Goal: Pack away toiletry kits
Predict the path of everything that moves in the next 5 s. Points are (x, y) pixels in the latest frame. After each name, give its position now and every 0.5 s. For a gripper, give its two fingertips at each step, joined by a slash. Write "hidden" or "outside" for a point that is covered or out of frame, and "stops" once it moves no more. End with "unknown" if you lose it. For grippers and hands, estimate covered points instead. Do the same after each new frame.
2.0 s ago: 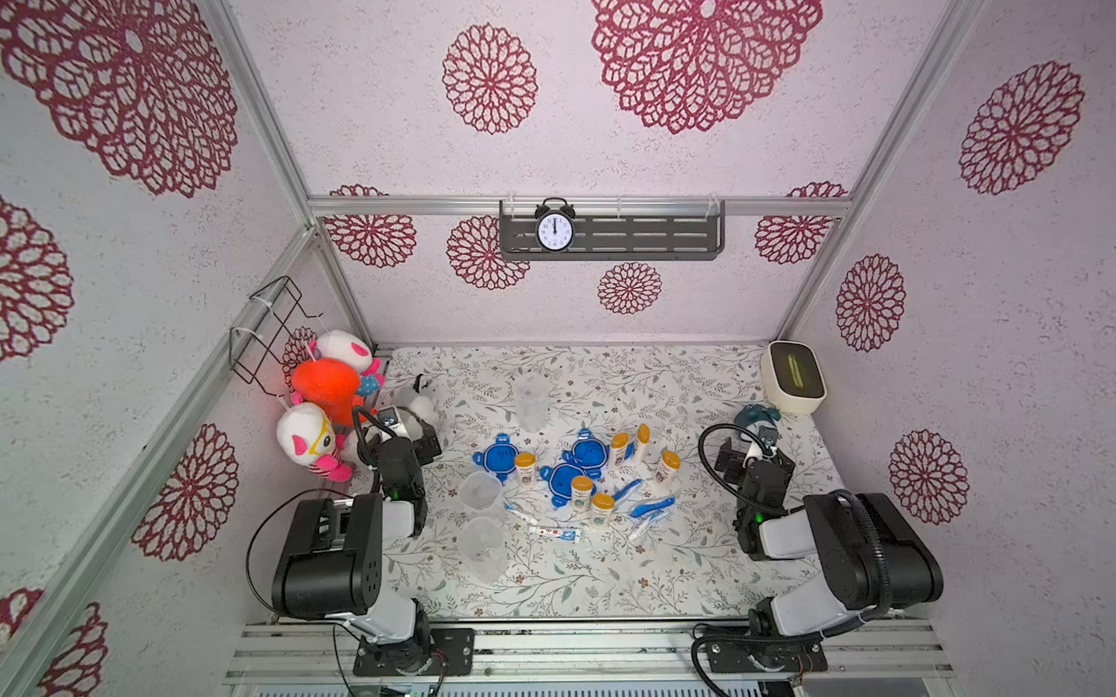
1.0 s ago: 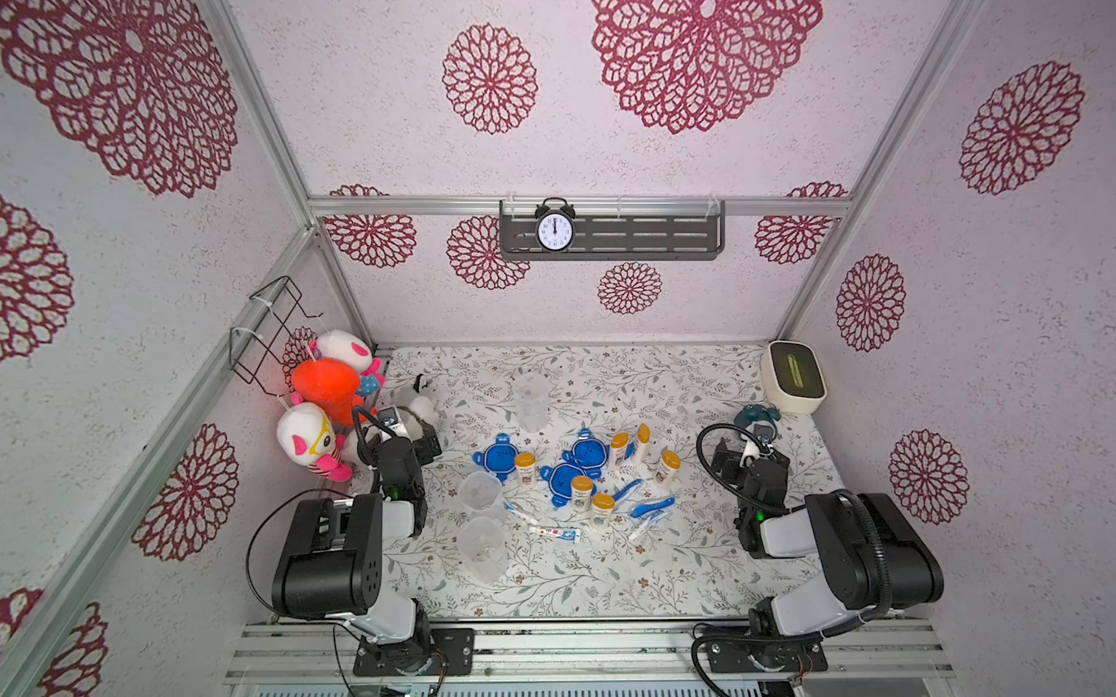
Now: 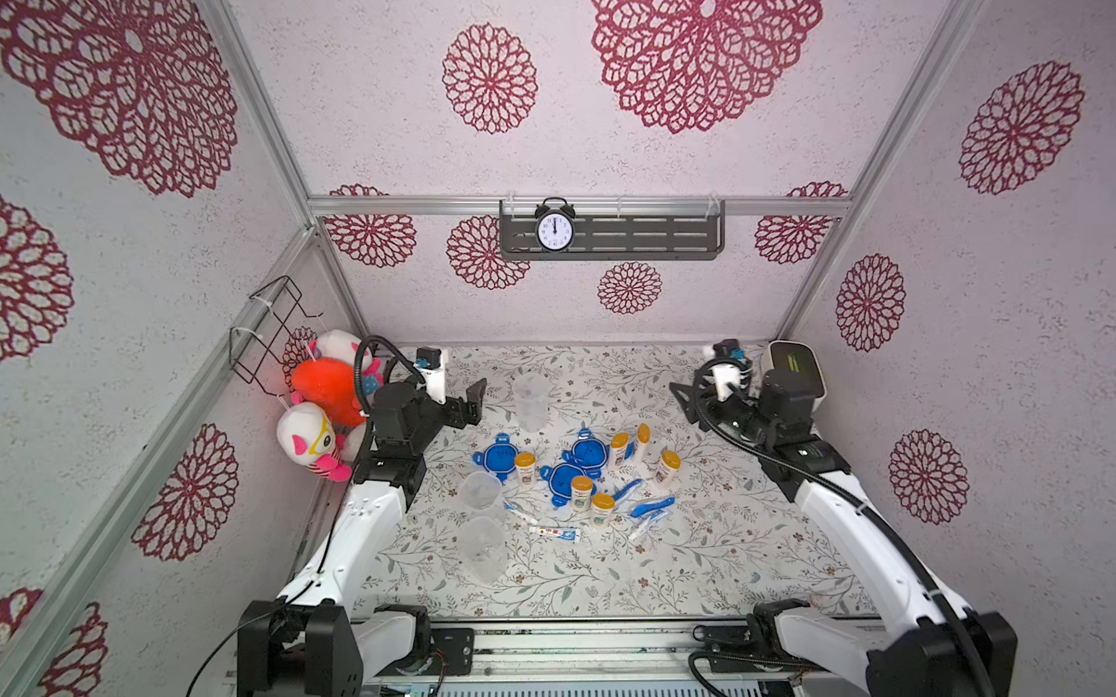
small white bottle with orange cap: (602, 511) (602, 511) (602, 511) (602, 511) (602, 511) hidden (556, 359) (556, 359) (538, 363) (539, 363) (551, 367)
robot's left gripper: (441, 372)/(483, 382) (487, 409)/(516, 431) (501, 416)/(527, 441) (517, 426)/(537, 451) (517, 428)/(537, 453) (517, 428)/(536, 451) (494, 406)/(517, 427) (473, 399)/(503, 416) (472, 370)/(506, 385) (481, 368)/(510, 380) (493, 364)/(517, 373)
robot's right gripper: (670, 387)/(693, 374) (602, 480)/(616, 460) (601, 509)/(614, 490) (598, 513)/(607, 496) (597, 512)/(604, 498) (603, 500)/(607, 490) (573, 373)/(578, 361) (564, 357)/(567, 348) (549, 360)/(552, 352) (547, 349)/(551, 341) (563, 353)/(567, 345)

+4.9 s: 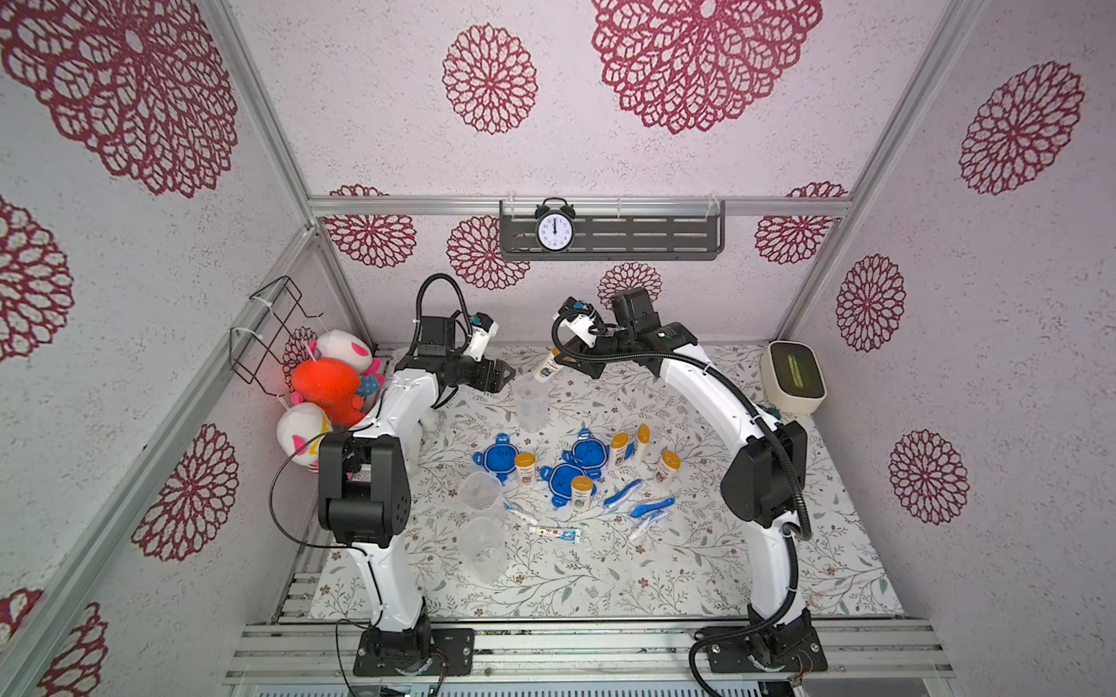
small white bottle with orange cap: (549, 368) (556, 364) (563, 360) (570, 357) (576, 356) (578, 362) (568, 372) (554, 389) (550, 405) (551, 425) (550, 431)
clear plastic container: (532, 403) (533, 404) (534, 406) (537, 409) (541, 417) (546, 423) stops
robot's left gripper: (489, 364)/(514, 373) (508, 381)/(527, 390) (518, 385)/(534, 393) (532, 391)/(543, 398) (537, 392)/(542, 396) (544, 401)/(560, 412) (517, 380)/(539, 395) (514, 405)/(534, 421) (511, 412)/(530, 431) (509, 411)/(528, 431) (513, 425)/(530, 444)
robot's right gripper: (557, 358)/(562, 350) (573, 343)/(578, 335) (575, 345)/(580, 337) (581, 352)/(587, 344) (586, 349)/(591, 342) (588, 358)/(593, 350) (584, 365)/(589, 357) (558, 384)/(563, 377) (550, 395)/(555, 388) (548, 404)/(554, 393) (550, 395)/(558, 381)

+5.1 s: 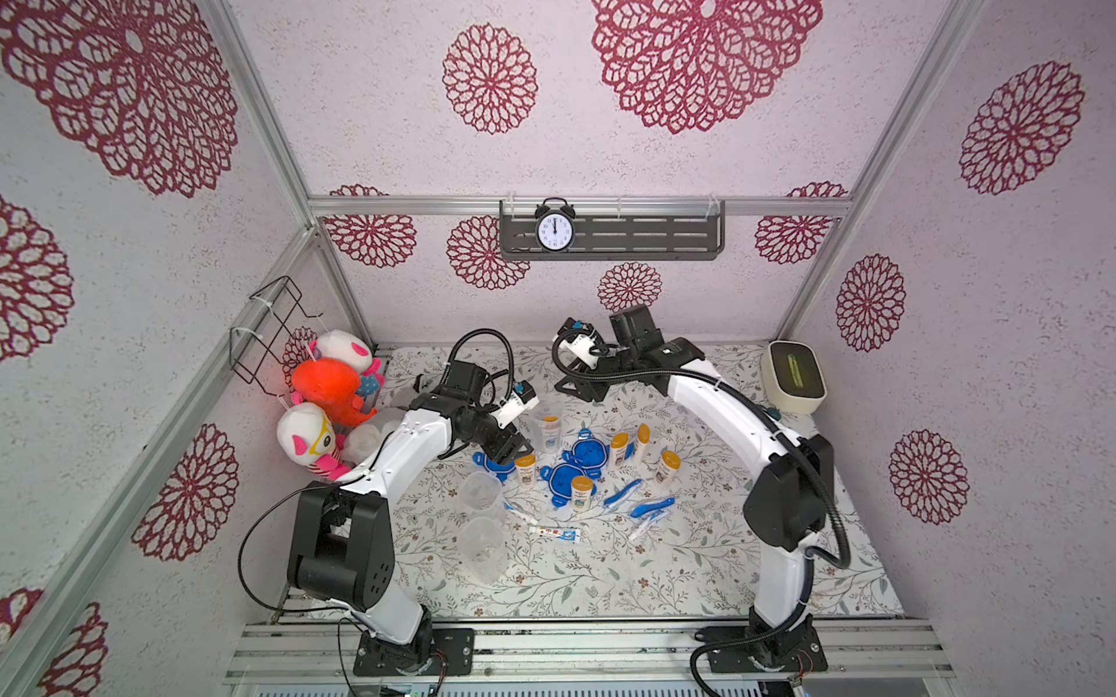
small white bottle with orange cap: (525, 467) (525, 467) (525, 467) (525, 467) (525, 467) (524, 444) (521, 406) (535, 392) (542, 397) (544, 409) (548, 420)
robot's left gripper: (516, 432)/(531, 452) (521, 445)/(535, 463) (522, 448)/(534, 464) (524, 454)/(535, 467) (525, 458)/(532, 466) (522, 451)/(528, 459) (518, 394)/(526, 404) (535, 376)/(541, 386) (541, 380)/(546, 390) (543, 395)/(548, 404) (544, 394)/(552, 410)
robot's right gripper: (557, 387)/(566, 372) (588, 376)/(600, 362) (593, 379)/(605, 366) (596, 405)/(608, 395) (599, 403)/(610, 393) (607, 404)/(619, 394) (611, 402)/(623, 393) (616, 402)/(627, 393) (617, 401)/(628, 392) stops

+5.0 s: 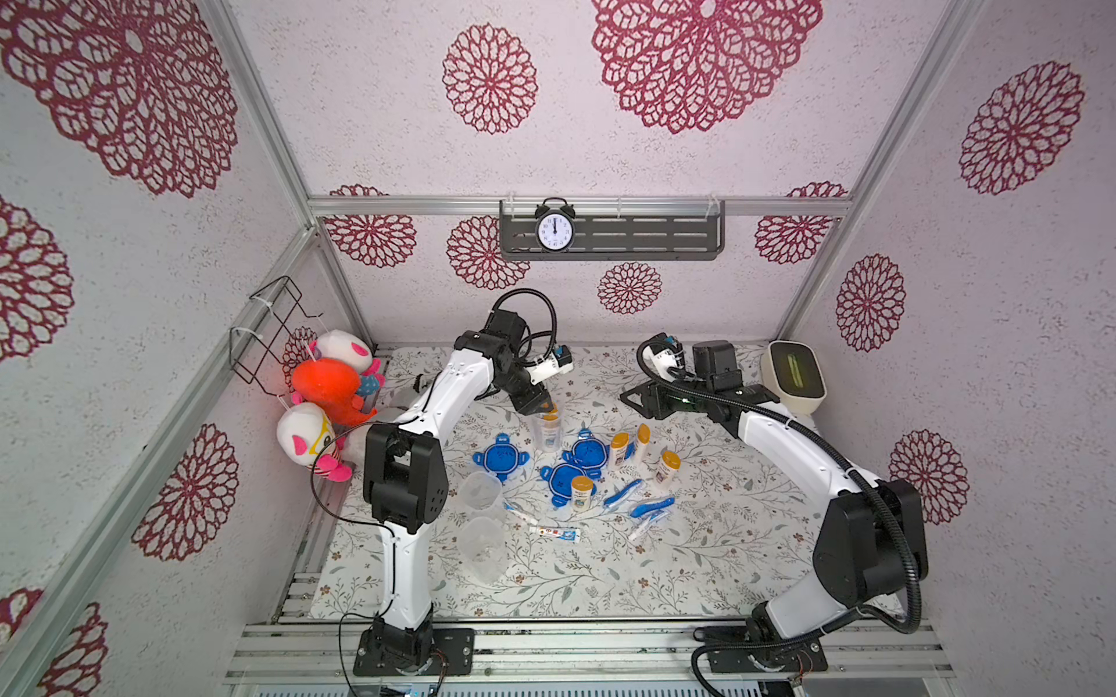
robot's left gripper: (544, 394)/(552, 410) (520, 363)/(542, 385) (510, 381)/(537, 395) (507, 380)/(535, 393) (497, 385)/(525, 396) (488, 384)/(517, 394) (486, 384)/(515, 394) (483, 386)/(512, 395) (484, 386)/(512, 395) (484, 386)/(512, 395) (482, 394)/(510, 404)
robot's right gripper: (622, 397)/(636, 390) (660, 389)/(679, 389) (655, 417)/(671, 424) (642, 426)/(655, 437) (637, 425)/(645, 433) (641, 416)/(645, 420) (634, 416)/(638, 419) (630, 428)/(631, 429) (648, 434)/(649, 435) (667, 421)/(684, 426) (672, 446)/(682, 430)

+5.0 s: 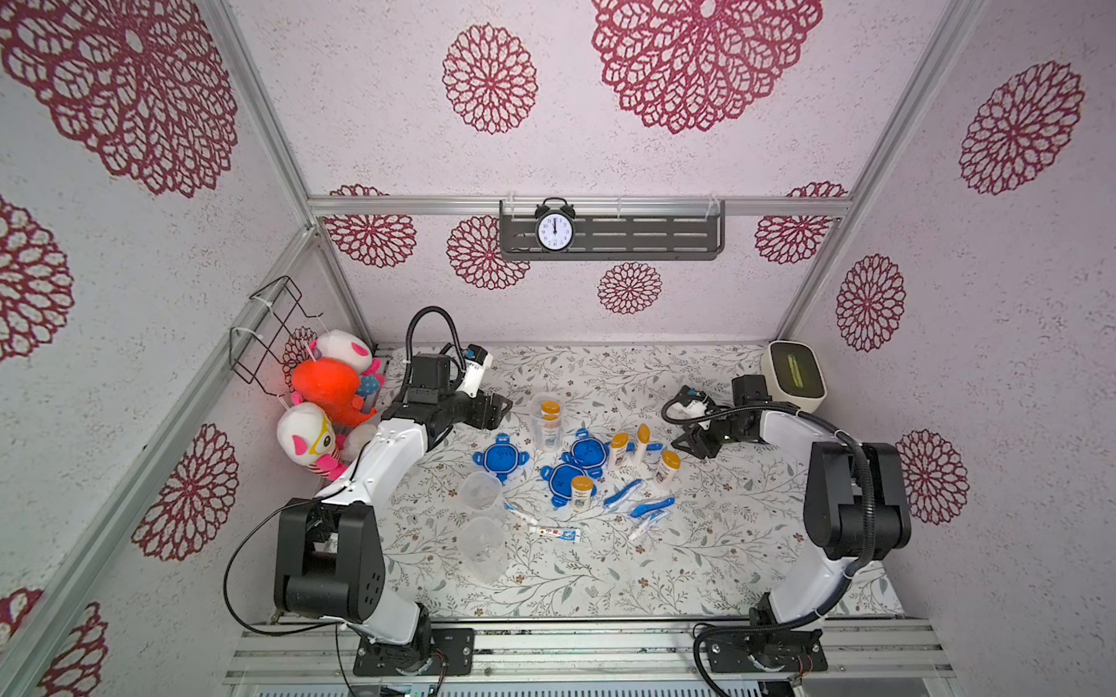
blue folding toothbrush: (645, 448) (645, 448) (640, 444) (631, 439) (628, 436) (628, 436) (628, 436) (628, 436) (632, 425) (632, 394) (601, 358)
robot's left gripper: (482, 394)/(510, 404) (480, 394)/(508, 403) (474, 393)/(503, 402) (472, 393)/(501, 401) (471, 393)/(499, 401) (469, 393)/(498, 400) (467, 391)/(495, 398) (467, 391)/(495, 397) (467, 391)/(495, 397) (469, 389)/(497, 396) (484, 372)/(511, 381)
robot's right gripper: (672, 446)/(682, 430) (665, 446)/(669, 426) (659, 449)/(660, 432) (657, 448)/(656, 439) (660, 451)/(661, 440) (657, 443)/(662, 427) (648, 444)/(655, 430) (642, 443)/(649, 432) (647, 436)/(651, 431) (659, 402)/(664, 398) (594, 371)/(600, 369)

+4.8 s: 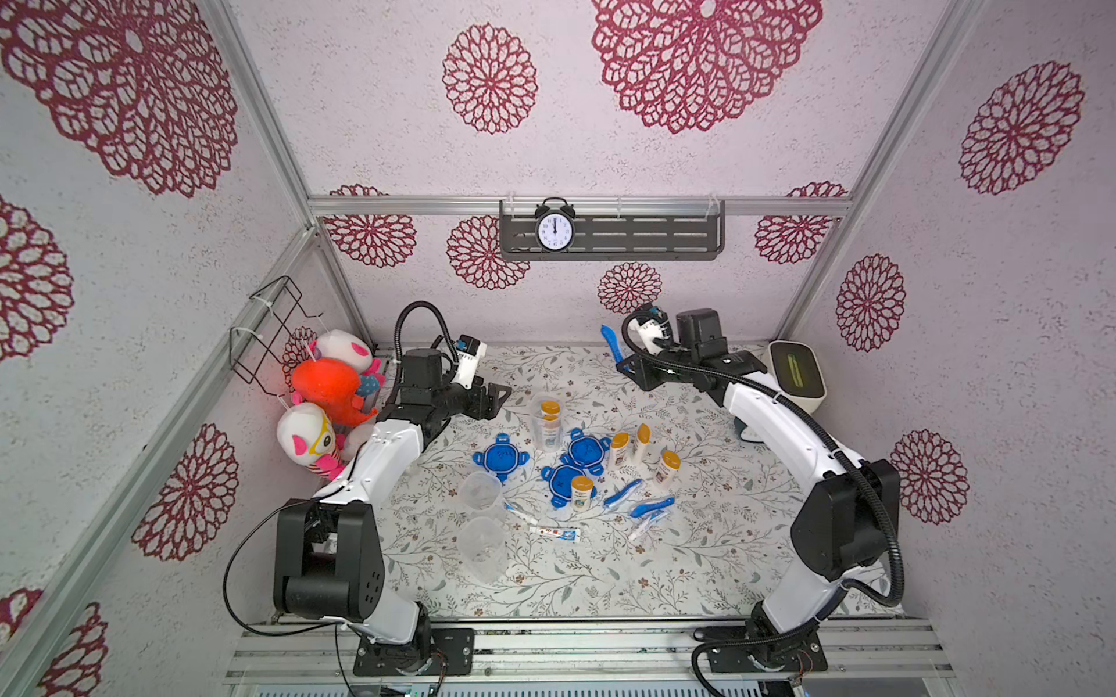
blue folding toothbrush: (614, 348) (576, 377) (553, 397) (548, 408) (542, 418) (539, 425) stops
robot's left gripper: (482, 381)/(509, 390) (490, 366)/(518, 375) (495, 361)/(522, 372) (498, 362)/(525, 374) (501, 364)/(527, 376) (501, 364)/(527, 376) (497, 382)/(527, 394) (485, 393)/(518, 402) (458, 414)/(492, 418) (444, 429)/(475, 426) (441, 428)/(472, 424)
robot's right gripper: (618, 367)/(624, 364) (572, 394)/(577, 396) (546, 406)/(552, 410) (542, 419)/(547, 424) (539, 420)/(545, 426) (543, 400)/(553, 412) (597, 398)/(612, 400) (622, 472)/(634, 459) (558, 507)/(565, 490) (541, 513)/(549, 498) (542, 526)/(551, 508)

